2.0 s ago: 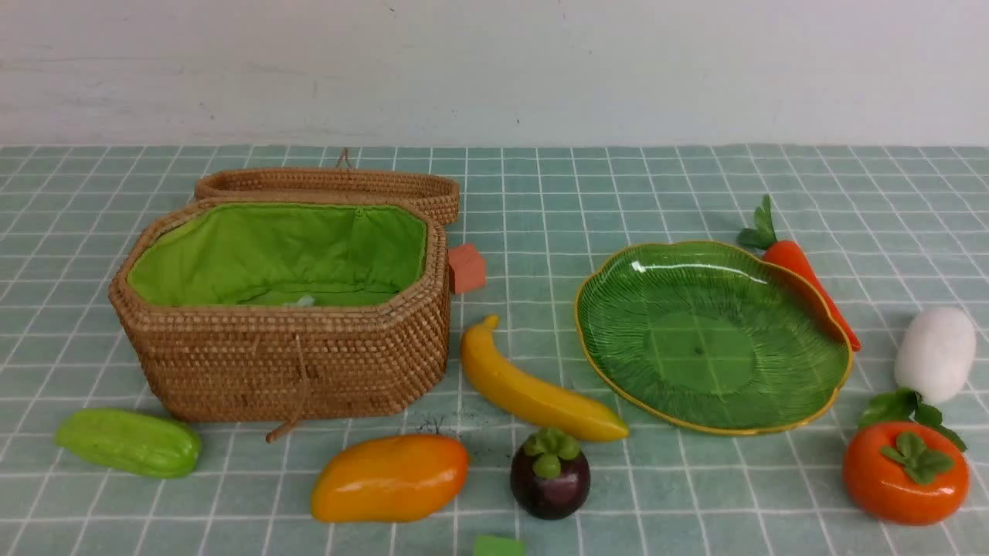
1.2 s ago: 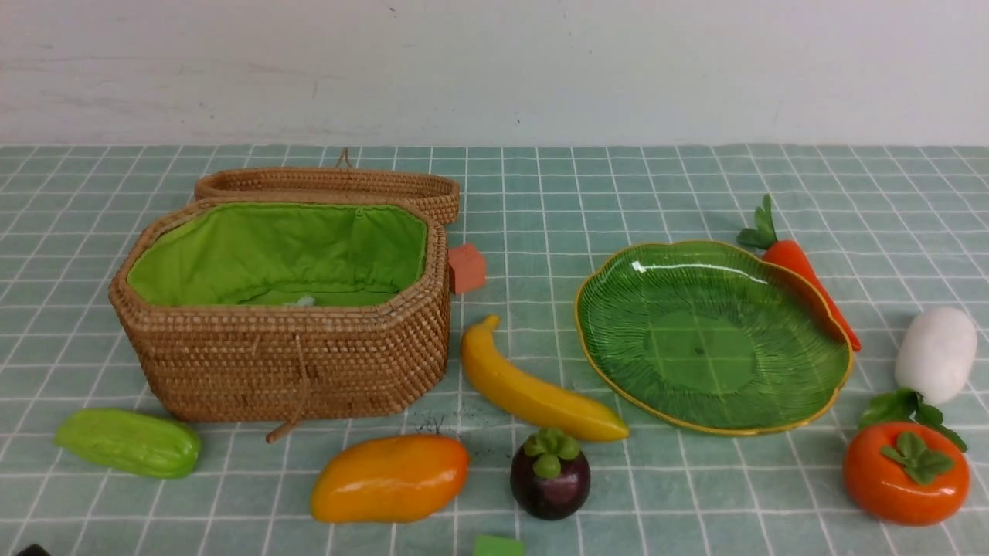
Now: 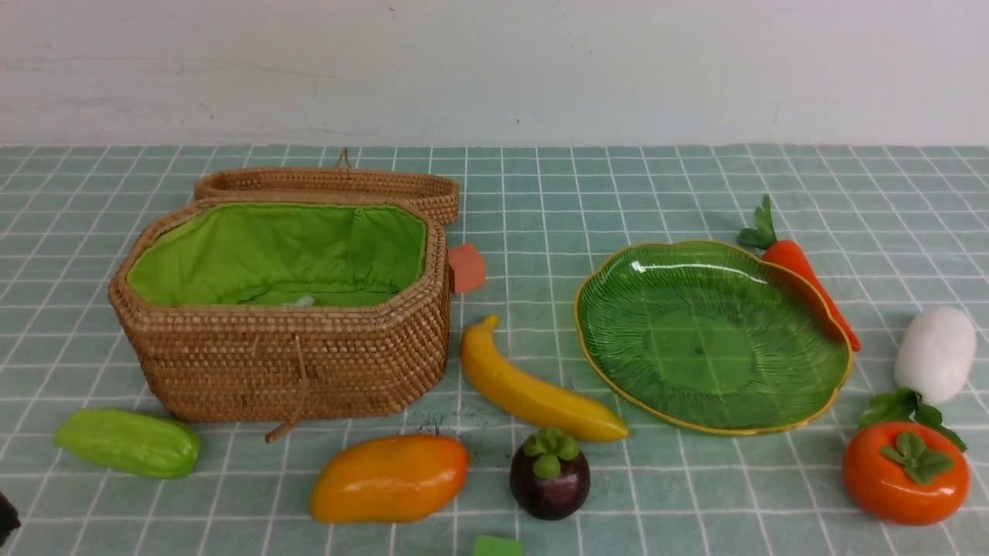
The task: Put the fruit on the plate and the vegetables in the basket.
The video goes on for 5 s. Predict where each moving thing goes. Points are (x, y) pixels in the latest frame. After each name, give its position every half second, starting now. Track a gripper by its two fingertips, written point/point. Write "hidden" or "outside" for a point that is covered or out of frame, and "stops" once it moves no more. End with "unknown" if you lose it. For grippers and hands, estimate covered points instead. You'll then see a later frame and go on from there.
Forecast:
green cucumber: (130, 442) (130, 442) (130, 442) (130, 442) (130, 442) (130, 442) (122, 453) (88, 491) (65, 460) hidden (269, 218)
robot's left gripper: outside (71, 524)/(71, 524) (86, 554)/(86, 554) (108, 488)/(108, 488) (111, 469)/(125, 510) (130, 405)/(117, 483) (146, 419)/(129, 493) (147, 494)/outside (105, 466)/(100, 527) (199, 215)/(227, 281) (294, 198)/(322, 245)
robot's right gripper: outside outside outside outside outside outside outside outside outside (959, 330)/(973, 305) (958, 336)/(971, 313)

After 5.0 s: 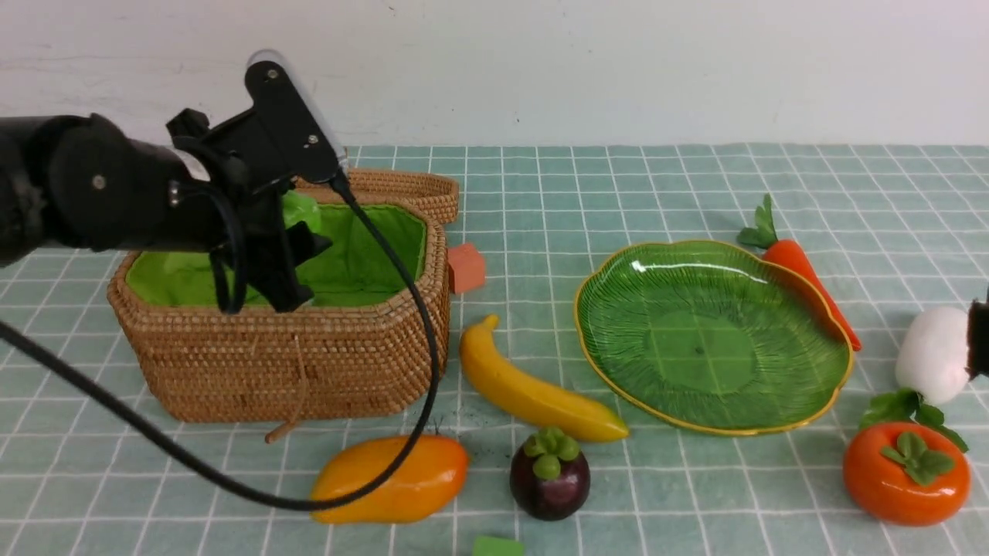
green cucumber: (269, 218) (334, 292) (332, 293) (331, 293) (331, 293) (331, 293) (331, 293) hidden (331, 293) (331, 293) hidden
orange mango: (389, 479) (389, 479) (389, 479) (392, 482) (400, 485) (467, 452) (617, 376) (713, 333) (733, 351) (749, 371) (741, 359)
purple mangosteen: (550, 476) (550, 476) (550, 476) (550, 476) (550, 476) (550, 476) (550, 476) (550, 476) (550, 476) (554, 463) (564, 430)
robot's left gripper: (294, 198)/(322, 245) (292, 188)/(338, 258) (381, 378)/(394, 394) (377, 445)/(403, 507) (394, 477)/(415, 538) (472, 387)/(513, 446) (685, 296)/(732, 336) (686, 296)/(745, 350) (603, 298)/(608, 302) (531, 400)/(577, 442) (521, 456)/(569, 508)
robot's right gripper: (958, 336)/(971, 313) (957, 340)/(970, 317) outside outside outside outside outside outside outside outside outside

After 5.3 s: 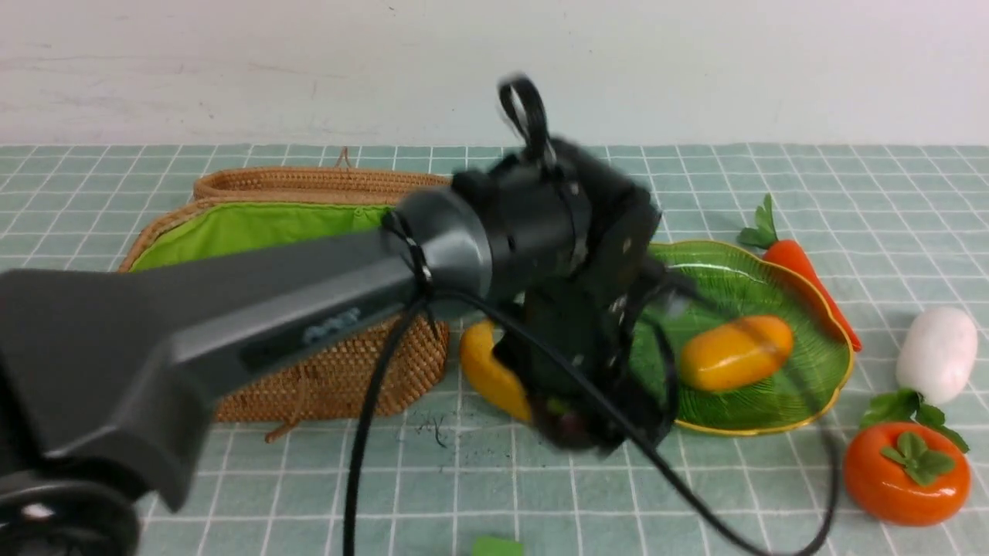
orange mango: (736, 352) (740, 353) (747, 363) (745, 363) (736, 355) (728, 347) (739, 345) (754, 343) (773, 345) stops
purple mangosteen: (570, 411) (655, 327) (649, 331) hidden hidden hidden hidden hidden hidden (671, 314) (671, 314)
yellow banana: (535, 391) (535, 391) (535, 391) (549, 375) (573, 349) (596, 323) (638, 337) (685, 361) (698, 376) stops
robot's left gripper: (546, 396)/(605, 445) (659, 301)/(716, 336) (628, 261)/(692, 306) (561, 356)/(564, 397) (562, 398)/(561, 456) (579, 364)/(577, 401) (728, 314)/(732, 354) (736, 349)/(742, 388) (751, 334)/(764, 398) (750, 299)/(778, 355) (531, 196)/(531, 196)

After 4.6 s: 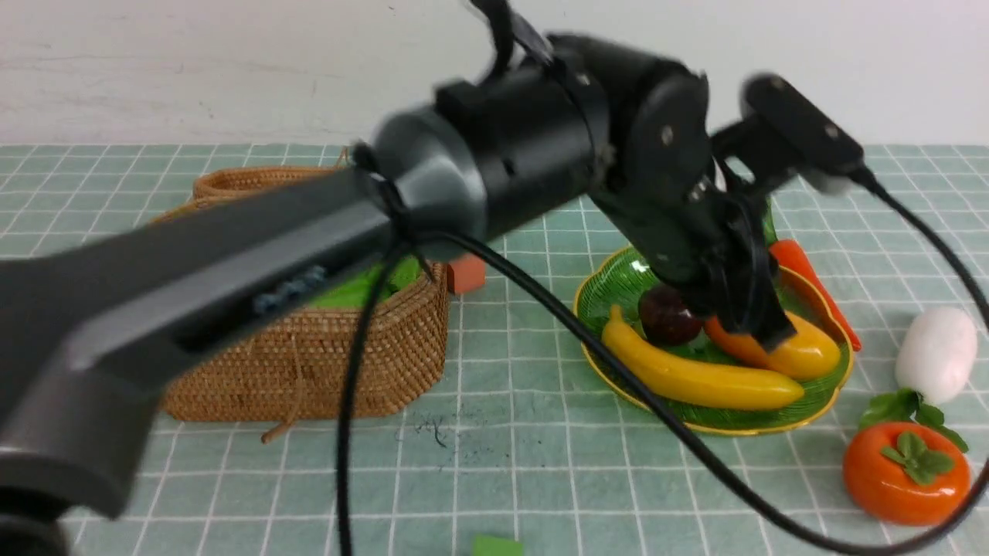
orange persimmon: (906, 473) (906, 473) (906, 473) (906, 473) (888, 464) (891, 379) (793, 279) (732, 255) (736, 270) stops
white radish: (933, 365) (933, 365) (933, 365) (933, 365) (933, 365) (933, 365) (933, 365) (933, 365) (935, 365) (898, 351) (549, 212)
robot's left gripper: (724, 270)/(744, 295) (477, 223)/(477, 223) (138, 513)/(138, 513) outside outside outside (93, 502)/(93, 502) (111, 501)/(111, 501) (110, 482)/(110, 482) (104, 485)/(104, 485) outside
robot's right gripper: outside outside (944, 408)/(986, 403) (948, 457)/outside (865, 463)/(938, 507) (877, 469)/(939, 497) (754, 242)/(805, 250) (712, 270)/(774, 276) (905, 308)/(984, 325) (894, 366)/(954, 384) (649, 166)/(698, 163)

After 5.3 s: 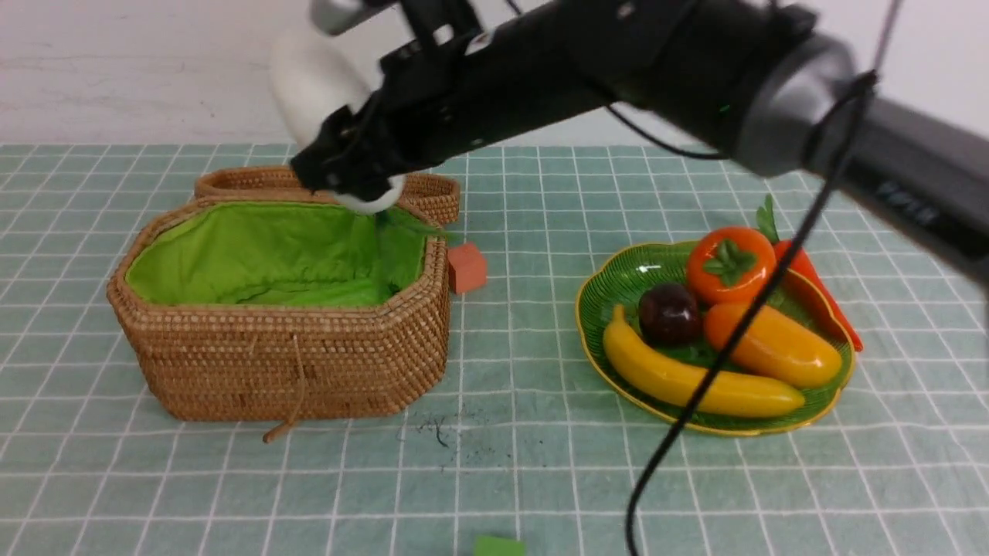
white radish: (340, 128) (250, 268) (237, 296) stops
orange carrot: (802, 278) (802, 278) (802, 278) (802, 278) (782, 267) (683, 213) (583, 158) (485, 130) (393, 210) (307, 284) (307, 284)
robot's left gripper: outside outside (26, 375)/(26, 375) (27, 378)/(27, 378) (26, 377)/(26, 377) (26, 377)/(26, 377) (21, 399)/(21, 399) outside outside outside (49, 531)/(49, 531)
robot's right gripper: (307, 173)/(354, 138) (291, 232)/(345, 178) (808, 103)/(825, 95) (801, 255)/(859, 260) (780, 257)/(830, 264) (774, 266)/(822, 273) (805, 230)/(842, 233) (351, 105)/(377, 80) (223, 204)/(278, 148) (533, 128)/(541, 123) (912, 421)/(915, 420)

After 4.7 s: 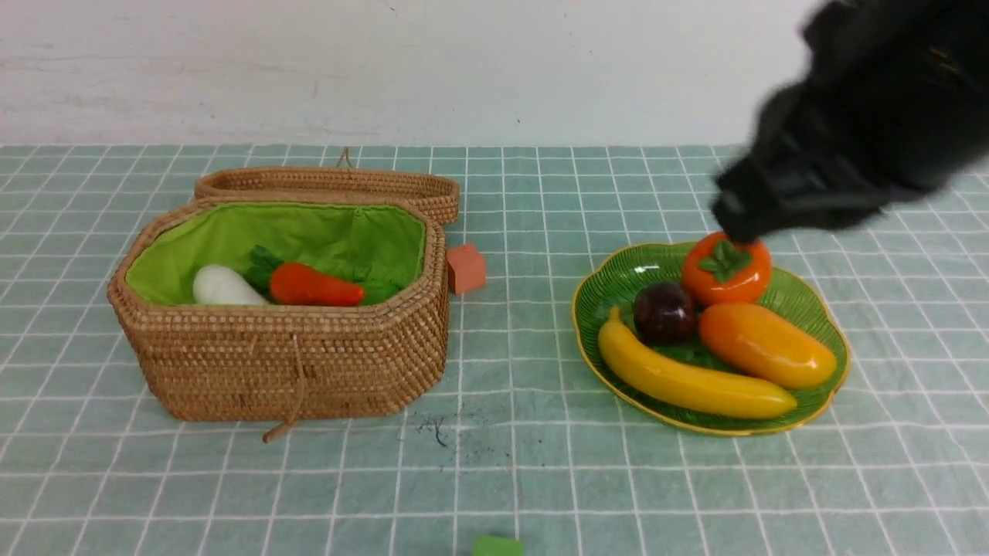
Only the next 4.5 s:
robot's left gripper: outside outside outside outside outside outside (8, 531)/(8, 531) outside stops
robot's right gripper: (729, 231)/(730, 230) (957, 490)/(960, 489) outside outside outside stops

